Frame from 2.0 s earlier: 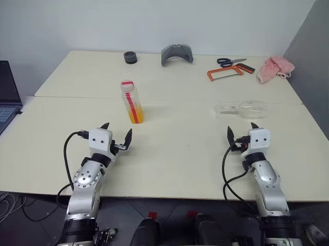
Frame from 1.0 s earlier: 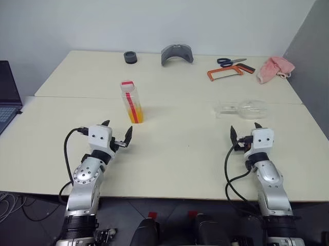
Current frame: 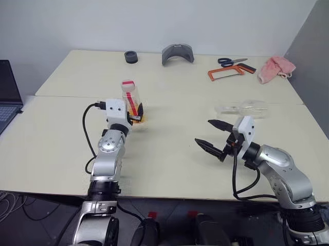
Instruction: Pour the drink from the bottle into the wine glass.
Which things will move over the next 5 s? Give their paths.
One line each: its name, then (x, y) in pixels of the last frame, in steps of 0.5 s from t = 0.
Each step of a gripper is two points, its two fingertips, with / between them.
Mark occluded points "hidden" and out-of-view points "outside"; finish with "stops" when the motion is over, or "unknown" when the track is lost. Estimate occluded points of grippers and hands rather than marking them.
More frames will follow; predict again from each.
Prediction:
clear juice bottle with red stripe: (132, 104) (132, 104) (132, 103) (133, 103) (137, 104) (177, 125) (186, 128) (185, 128) (185, 130) (186, 128) (186, 126)
white bottle cap with red stripe: (127, 85) (127, 85) (128, 85) (130, 84) (134, 85) (177, 107) (187, 109) (187, 109) (187, 114) (188, 111) (188, 109)
left gripper: (119, 100)/(141, 103) (121, 92)/(144, 94) (122, 88)/(144, 89) (125, 89)/(141, 90) (130, 90)/(142, 91) (182, 111)/(191, 119) (192, 119)/(195, 128) (192, 119)/(195, 128) (193, 122)/(196, 131) (195, 119)/(198, 128) (195, 116)/(200, 124)
right gripper: (194, 138)/(208, 120) (193, 138)/(205, 119) (192, 136)/(204, 118) (192, 136)/(204, 118) (192, 136)/(204, 117) (193, 122)/(207, 102) (177, 117)/(193, 99) (177, 112)/(188, 103) (178, 122)/(186, 105) (177, 120)/(191, 100) (175, 114)/(194, 97)

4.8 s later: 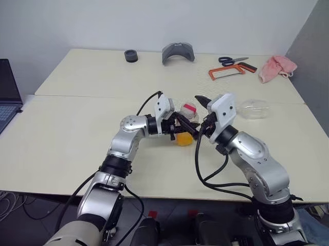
right gripper: (174, 112)/(195, 96) (176, 117)/(192, 98) (178, 121)/(190, 101) (177, 113)/(196, 96) (174, 108)/(195, 94) (177, 112)/(188, 98) (176, 117)/(186, 98) (175, 116)/(190, 95) (179, 114)/(196, 95) (179, 116)/(196, 97) (172, 113)/(186, 97)

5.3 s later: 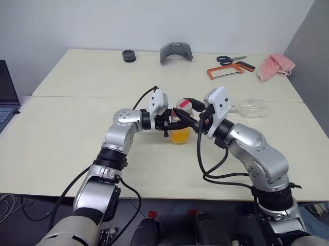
clear juice bottle with red stripe: (181, 124) (181, 128) (180, 132) stops
white bottle cap with red stripe: (184, 106) (183, 110) (182, 114) stops
left gripper: (192, 114)/(195, 123) (192, 119)/(194, 128) (191, 124)/(193, 134) (192, 123)/(194, 133) stops
right gripper: (173, 108)/(184, 98) (170, 112)/(181, 94) (169, 116)/(180, 91) (172, 117)/(186, 94) (176, 118)/(190, 96) (178, 118)/(192, 97) (179, 119)/(193, 97) (179, 121)/(192, 99) (178, 124)/(191, 102) (177, 123)/(188, 103) (176, 119)/(184, 104)

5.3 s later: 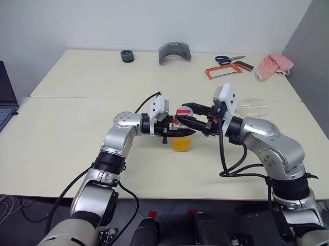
clear juice bottle with red stripe: (182, 131) (181, 130) (180, 129) (168, 118) (136, 101) (118, 99) (116, 99) (115, 99) (115, 99) (114, 100) (112, 100)
white bottle cap with red stripe: (184, 113) (210, 124) (243, 139) (253, 151) hidden hidden hidden (253, 152) (253, 152) hidden hidden
left gripper: (193, 122)/(196, 132) (192, 121)/(195, 130) (190, 120)/(193, 129) (174, 108)/(181, 114) (135, 88)/(146, 92) (113, 88)/(127, 91) (107, 94)/(129, 97) (103, 107)/(126, 111) (120, 120)/(139, 129) (152, 122)/(163, 140) (162, 122)/(171, 141)
right gripper: (175, 116)/(182, 105) (201, 126)/(209, 117) (234, 137)/(243, 133) (230, 145)/(248, 137) (186, 129)/(200, 110) (159, 127)/(171, 108) (163, 134)/(176, 116) (174, 147)/(187, 132) (190, 133)/(206, 130) (215, 111)/(232, 120) (225, 99)/(232, 115)

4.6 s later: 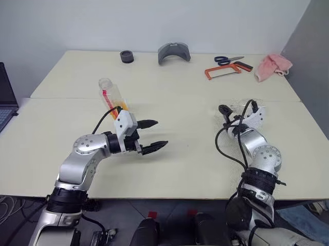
clear wine glass: (241, 109) (239, 108) (238, 105) (214, 100) (200, 104) (167, 101) (167, 104) (168, 107) (170, 107) stops
left gripper: (158, 122)/(169, 141) (163, 121)/(172, 141) (164, 121)/(173, 141) (156, 126)/(166, 145) (142, 124)/(154, 140) (127, 119)/(143, 134) (126, 113)/(143, 128) (125, 106)/(143, 122) (115, 110)/(135, 122) (105, 115)/(127, 121) (102, 109)/(123, 115)
right gripper: (220, 107)/(238, 118) (226, 97)/(231, 115) (229, 101)/(231, 109) (206, 105)/(212, 107) (193, 110)/(200, 111) (161, 112)/(169, 111) (156, 118)/(171, 112) (154, 123)/(172, 113) (162, 133)/(176, 118) (169, 144)/(179, 124) (170, 146)/(180, 124)

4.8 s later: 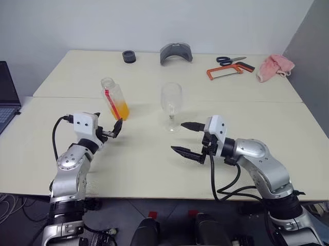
clear juice bottle with red stripe: (115, 99) (115, 99) (116, 99) (119, 99) (135, 85) (145, 74) (147, 69) (149, 65) (150, 62) (149, 61) (149, 60)
left gripper: (100, 113)/(122, 118) (106, 104)/(124, 109) (111, 96)/(125, 99) (115, 91)/(127, 94) (134, 78)/(145, 84) (152, 63)/(156, 74) (157, 57)/(157, 70) (159, 55)/(156, 68) (160, 53)/(155, 66) stops
right gripper: (171, 147)/(180, 124) (169, 146)/(179, 123) (166, 145)/(177, 122) (165, 139)/(177, 116) (173, 126)/(188, 107) (181, 116)/(198, 99) (186, 114)/(202, 97) (188, 116)/(204, 99) (188, 117)/(203, 100) (187, 118)/(202, 101) (186, 118)/(201, 101)

